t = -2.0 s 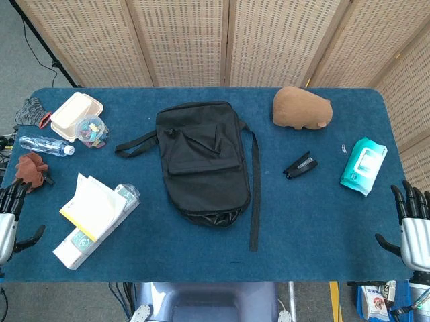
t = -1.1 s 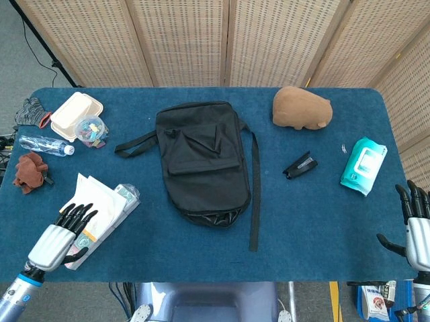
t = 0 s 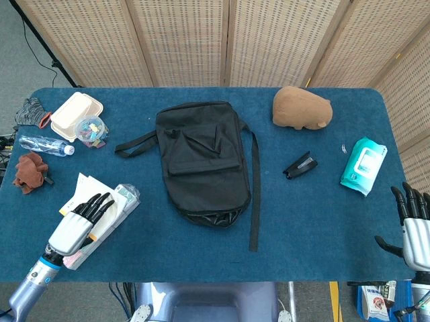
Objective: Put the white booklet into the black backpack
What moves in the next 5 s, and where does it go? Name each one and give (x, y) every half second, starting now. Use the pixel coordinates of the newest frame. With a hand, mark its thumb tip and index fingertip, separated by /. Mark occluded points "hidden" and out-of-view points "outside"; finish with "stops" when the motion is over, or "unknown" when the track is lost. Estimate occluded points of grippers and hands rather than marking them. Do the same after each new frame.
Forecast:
white booklet with yellow spine: (93, 206) (91, 205) (94, 187) (96, 173) (97, 170) (91, 168) (86, 168) (85, 170) (88, 179) (100, 202) (128, 227)
black backpack: (203, 163) (203, 163) (203, 163) (203, 163) (203, 163) (203, 163) (203, 163) (203, 165) (204, 176) (204, 186) (205, 189)
left hand: (93, 239)/(114, 201) (93, 235)/(105, 217) (92, 205)/(99, 194) (93, 189)/(97, 180) (92, 188)/(97, 179) (85, 185)/(89, 178) (80, 183)/(84, 177) (79, 185)/(83, 178) (81, 195)/(85, 188) (89, 225)/(96, 218) (114, 253)/(123, 248)
right hand: (376, 237)/(392, 187) (374, 240)/(388, 190) (351, 239)/(356, 188) (309, 230)/(302, 182) (261, 221)/(246, 181) (228, 216)/(213, 185) (223, 207)/(206, 180) (225, 202)/(212, 181) (226, 197)/(220, 185) (231, 191)/(227, 179) (241, 179)/(234, 166)

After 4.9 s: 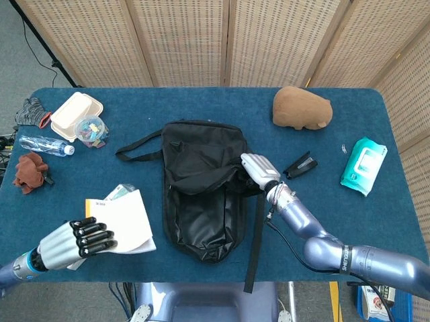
white booklet with yellow spine: (120, 223) (157, 242) (189, 240) (204, 239) (210, 221) (204, 203) (203, 199) (200, 199) (196, 203) (194, 204) hidden
black backpack: (205, 189) (205, 189) (206, 191) (206, 192) (206, 199) (206, 203) stops
left hand: (107, 248)/(116, 243) (142, 271)/(152, 268) (176, 274)/(184, 276) (195, 270)/(203, 272) (207, 250)/(214, 249) (205, 232)/(213, 229) (205, 227)/(213, 224) (204, 228)/(213, 223) (190, 235)/(204, 227) (149, 235)/(165, 222) (118, 218)/(127, 193)
right hand: (241, 177)/(234, 164) (241, 184)/(233, 172) (234, 192)/(228, 178) (230, 193)/(224, 180) (225, 201)/(218, 187) (226, 205)/(217, 192) (228, 204)/(219, 191) (230, 201)/(222, 188) (234, 198)/(227, 185) (231, 215)/(215, 184) (242, 212)/(234, 164)

